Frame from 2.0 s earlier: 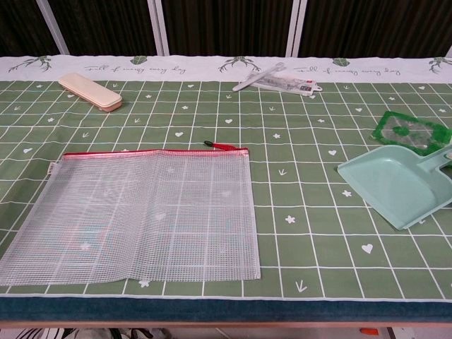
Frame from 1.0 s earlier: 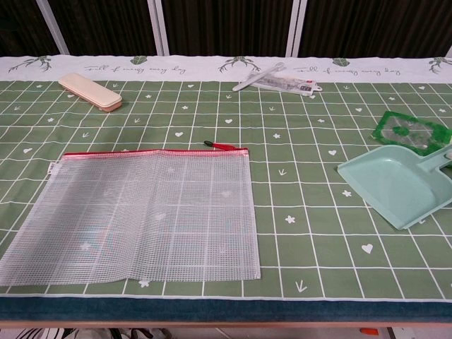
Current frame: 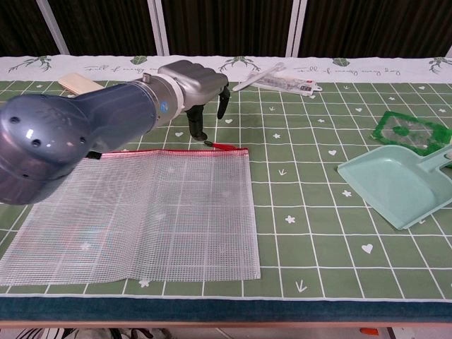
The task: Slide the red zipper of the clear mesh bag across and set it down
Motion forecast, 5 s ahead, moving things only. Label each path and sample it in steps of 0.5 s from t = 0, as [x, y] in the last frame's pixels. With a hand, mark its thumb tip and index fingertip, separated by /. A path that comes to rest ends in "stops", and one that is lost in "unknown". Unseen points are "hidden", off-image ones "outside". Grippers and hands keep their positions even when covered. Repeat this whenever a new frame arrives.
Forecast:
clear mesh bag with red zipper: [143, 215] [143, 215] [143, 215] [143, 215] [143, 215] [143, 215] [148, 211] [169, 193] [194, 178] [213, 169] [214, 165]
left robot hand: [203, 138]/[220, 117] [215, 147]/[228, 131] [218, 150]/[229, 138] [220, 151]/[225, 144] [220, 150]/[225, 144] [220, 146]/[226, 140] [227, 123]/[233, 117] [250, 78]/[258, 72] [271, 39]/[280, 34] [284, 18]/[292, 12] [281, 10]/[289, 4]
right robot hand: outside outside outside outside outside outside outside outside outside [379, 119]/[378, 90] [299, 86]/[304, 74]

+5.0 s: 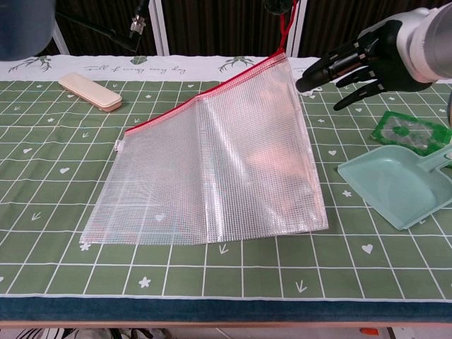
clear mesh bag with red zipper: [214, 165] [213, 162] [211, 160] [210, 161] [211, 161] [215, 160] [223, 150] [237, 137] [261, 121] [277, 88] [270, 78]
left robot hand: [281, 10]/[289, 4] [278, 4]/[285, 0] [276, 2]/[283, 0] [270, 1]/[277, 0] [262, 2]/[269, 0] [253, 8]/[261, 3] [228, 17]/[237, 10] [210, 26]/[220, 20] [207, 29]/[217, 23] [178, 14]/[189, 8] [137, 4]/[147, 1]
right robot hand: [299, 86]/[304, 74] [257, 81]/[269, 71] [253, 67]/[264, 61] [257, 58]/[265, 56] [263, 55]/[269, 54] [267, 52]/[272, 51] [268, 33]/[273, 34] [267, 6]/[273, 8] outside outside outside

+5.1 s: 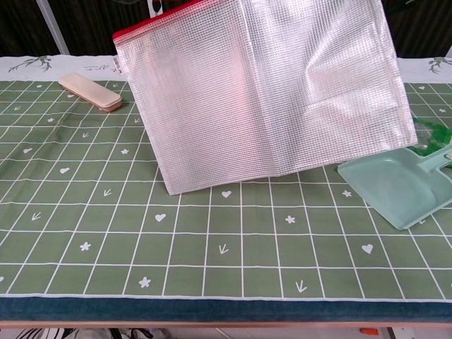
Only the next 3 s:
clear mesh bag with red zipper: [268, 76] [275, 72] [276, 69] [278, 72] [266, 144] [261, 179] [261, 179]
left robot hand: [129, 2]/[139, 0] [98, 6]/[111, 1] [80, 5]/[93, 0] [72, 7]/[85, 1] [93, 28]/[83, 4] [80, 40]/[64, 4] outside
right robot hand: outside outside outside outside [359, 9]/[370, 1] [374, 45]/[398, 11] outside

